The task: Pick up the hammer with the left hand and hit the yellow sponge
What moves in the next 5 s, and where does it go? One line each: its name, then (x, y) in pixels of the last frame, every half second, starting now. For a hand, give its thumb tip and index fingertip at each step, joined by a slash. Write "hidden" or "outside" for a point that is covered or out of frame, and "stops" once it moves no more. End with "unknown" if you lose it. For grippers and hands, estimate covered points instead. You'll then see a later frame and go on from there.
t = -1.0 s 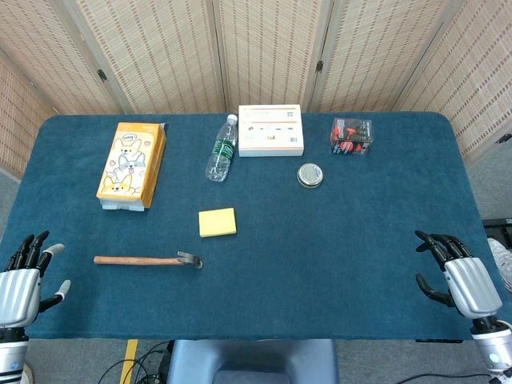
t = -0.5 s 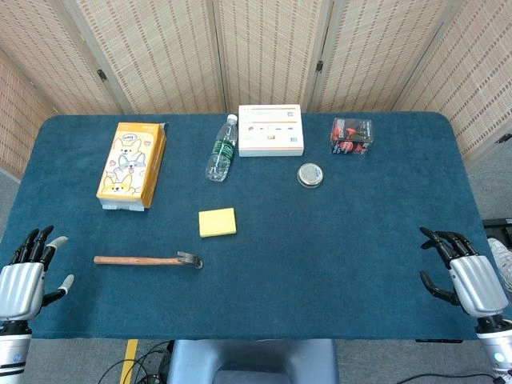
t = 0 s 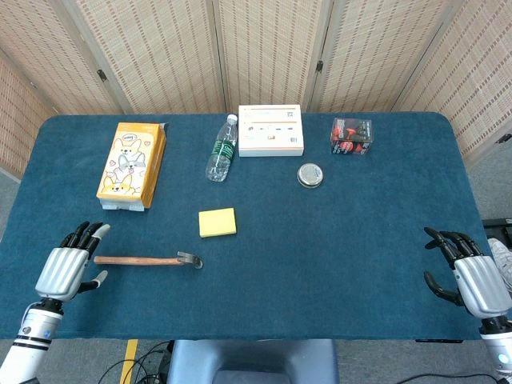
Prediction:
claw hammer with wooden handle: (149, 261) (149, 261) (149, 261) (149, 261) (149, 261) (149, 261) (149, 261) (149, 261) (149, 260) (149, 257) (153, 244)
left robot hand: (106, 273)/(108, 226) (137, 273)/(148, 229) (151, 277)/(163, 238) (156, 274)/(167, 245) (157, 269)/(168, 248) (158, 269)/(167, 252) (158, 269)/(166, 254) (158, 267)/(166, 255) (158, 266)/(165, 255) (161, 262)/(167, 251) (167, 248)/(173, 236)

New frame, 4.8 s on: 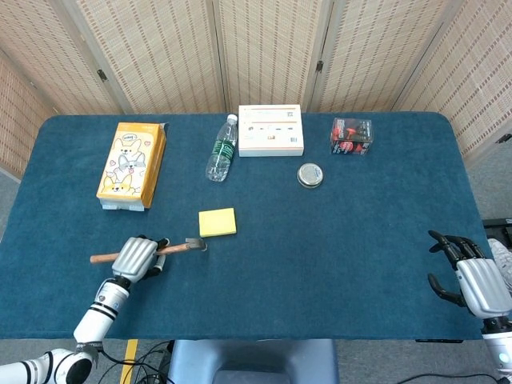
claw hammer with wooden handle: (149, 252) (159, 233) (170, 222) (169, 220) (167, 222) (165, 223) (166, 223) (163, 228) (162, 243) (168, 254) (170, 249)
left robot hand: (163, 256)/(169, 243) (173, 237)/(179, 225) (186, 227)/(192, 216) (186, 224)/(191, 214) (183, 226)/(189, 215) (181, 226)/(186, 215) (182, 226)/(186, 215) (179, 231)/(183, 220) (179, 246)/(184, 236) (183, 270)/(190, 232) (147, 252)/(153, 206)

